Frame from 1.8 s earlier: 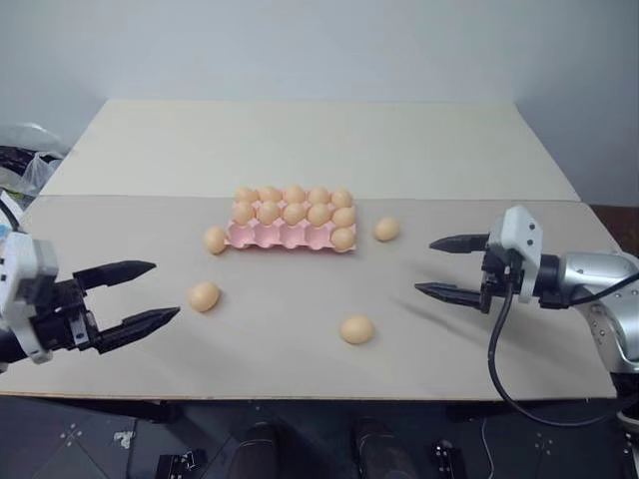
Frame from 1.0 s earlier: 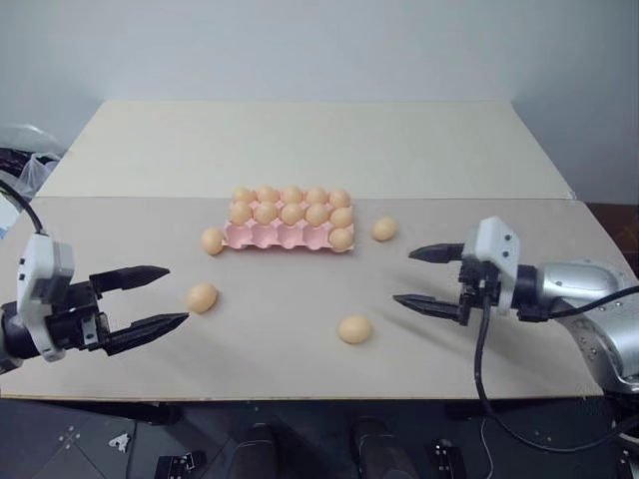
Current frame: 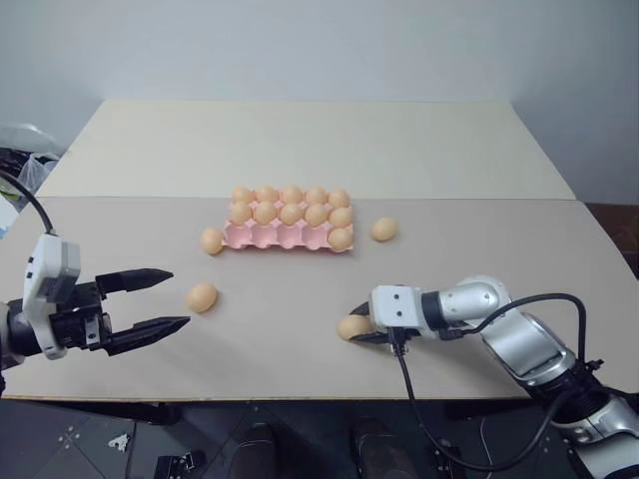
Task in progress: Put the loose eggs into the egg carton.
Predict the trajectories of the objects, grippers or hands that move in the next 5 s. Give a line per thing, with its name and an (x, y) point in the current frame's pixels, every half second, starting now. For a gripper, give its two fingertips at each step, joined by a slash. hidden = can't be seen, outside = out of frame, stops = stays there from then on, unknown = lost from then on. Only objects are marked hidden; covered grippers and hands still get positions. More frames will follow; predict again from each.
pink egg carton: (289, 221) (284, 220) (280, 220) (280, 220) (276, 220) (272, 220) stops
brown egg: (353, 327) (313, 252) (303, 224) (307, 230) (303, 234) (300, 234) stops
brown egg: (383, 229) hidden hidden (374, 228) (376, 227) (376, 227) (360, 220) (333, 209) (306, 199) (275, 216) (271, 227)
brown egg: (202, 297) (197, 300) (193, 301) (192, 301) (188, 303) (185, 305) stops
brown egg: (212, 241) (207, 242) (203, 243) (203, 243) (198, 245) (194, 246) stops
left gripper: (174, 274)/(191, 318) (151, 239)/(176, 274) (144, 232)/(171, 262) (149, 238)/(174, 269) (158, 237)/(180, 272) (171, 243)/(189, 281) (162, 238)/(181, 275) (139, 227)/(162, 260) (116, 215)/(143, 245) (112, 223)/(139, 253) (115, 240)/(141, 270)
right gripper: (349, 313)/(349, 338) (312, 241)/(307, 263) (302, 213)/(296, 233) (317, 202)/(307, 217) (346, 197)/(328, 214) (369, 209)/(355, 231) (362, 206)/(351, 233) (336, 195)/(326, 224) (310, 183)/(301, 214) (275, 194)/(264, 227) (265, 193)/(251, 229)

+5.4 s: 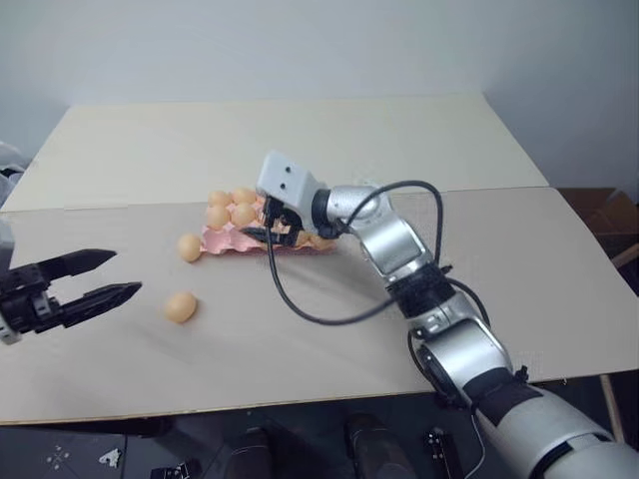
pink egg carton: (268, 222) (273, 221) (280, 220) (285, 219) (290, 219) (291, 219) (291, 218) (287, 216) (283, 214) (286, 214) (289, 214)
brown egg: (296, 236) hidden (307, 234) (312, 233) (316, 233) (317, 233) (317, 232) (311, 230) stops
brown egg: (269, 236) (273, 235) (280, 235) (285, 234) (289, 234) (290, 233) (290, 232) (285, 229) stops
brown egg: (181, 306) (186, 304) (194, 301) (188, 280) (179, 254) (202, 228) (251, 220) (258, 222) (253, 223) (256, 223) (259, 223)
brown egg: (190, 247) (195, 246) (203, 243) (207, 241) (212, 239) (214, 239) (213, 239) (204, 242) (198, 243) (205, 241) (208, 240)
left gripper: (118, 253)/(143, 284) (134, 272)/(161, 297) (171, 279)/(201, 299) (175, 264)/(201, 283) (177, 243)/(198, 259) (205, 220)/(222, 234) (251, 212)/(267, 225) (246, 204)/(266, 223) (199, 204)/(228, 222) (164, 220)/(195, 224) (185, 219)/(207, 217)
right gripper: (257, 193)/(240, 231) (279, 210)/(268, 255) (318, 224)/(312, 268) (341, 223)/(332, 264) (358, 226)/(347, 266) (370, 225)/(356, 260) (379, 219)/(359, 250) (384, 218)/(362, 249) (383, 220)/(363, 251) (384, 209)/(367, 245) (391, 191)/(378, 233)

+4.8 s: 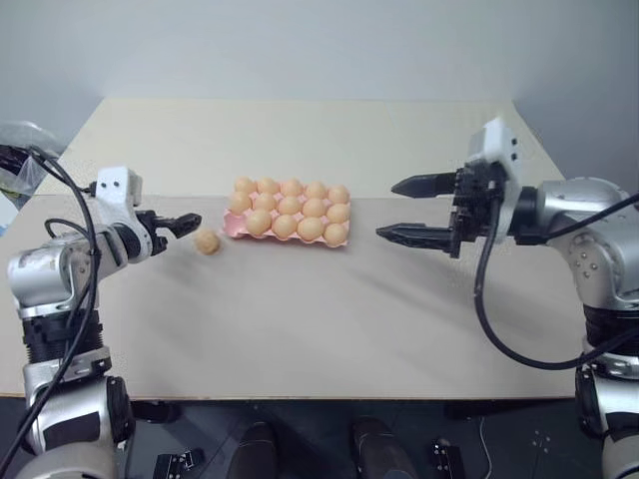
pink egg carton: (289, 214) (289, 214) (290, 214) (290, 214) (280, 218) (286, 226) (303, 233) (296, 237) stops
brown egg: (310, 229) (310, 229) (312, 229) (312, 230) (299, 238) (304, 247) (319, 253) stops
brown egg: (285, 226) (285, 226) (286, 226) (286, 227) (272, 232) (277, 240) (294, 247) (292, 253) stops
brown egg: (259, 223) (259, 223) (260, 223) (259, 223) (247, 223) (251, 232) (268, 239) (265, 249) stops
brown egg: (207, 241) (209, 239) (210, 239) (210, 239) (199, 236) (204, 243) (219, 255) (213, 259) (209, 257) (209, 254) (209, 250)
left gripper: (179, 221)/(202, 219) (194, 216)/(214, 214) (208, 222)/(226, 224) (220, 231)/(235, 234) (203, 226)/(217, 228) (209, 234)/(222, 237) (229, 242)/(244, 246) (225, 252)/(241, 258) (219, 253)/(235, 260) (206, 241)/(224, 250) (194, 228)/(214, 240)
right gripper: (390, 190)/(375, 232) (393, 192)/(383, 235) (399, 194)/(391, 235) (403, 194)/(395, 235) (403, 197)/(394, 237) (403, 197)/(393, 237) (403, 198)/(392, 237) (402, 200)/(392, 239) (401, 204)/(393, 245) (401, 209)/(394, 250) (400, 214)/(395, 255)

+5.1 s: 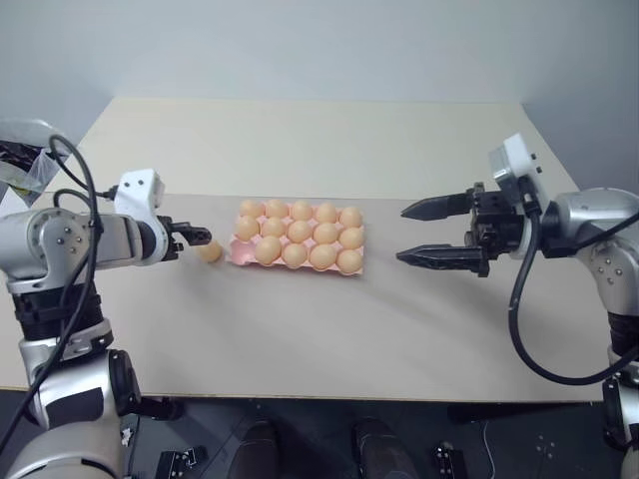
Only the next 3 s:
brown egg: (209, 249) (209, 253) (203, 252) (205, 237) (228, 237) (238, 246) (237, 249)
left gripper: (192, 226)/(212, 237) (202, 234)/(218, 248) (200, 239)/(214, 254) (201, 229)/(216, 242) (224, 231)/(240, 243) (210, 232)/(233, 246) (167, 234)/(197, 256)
right gripper: (400, 215)/(395, 255) (401, 214)/(395, 254) (401, 214)/(395, 253) (401, 215)/(395, 253) (405, 214)/(397, 252) (409, 215)/(400, 254) (413, 218)/(404, 257)

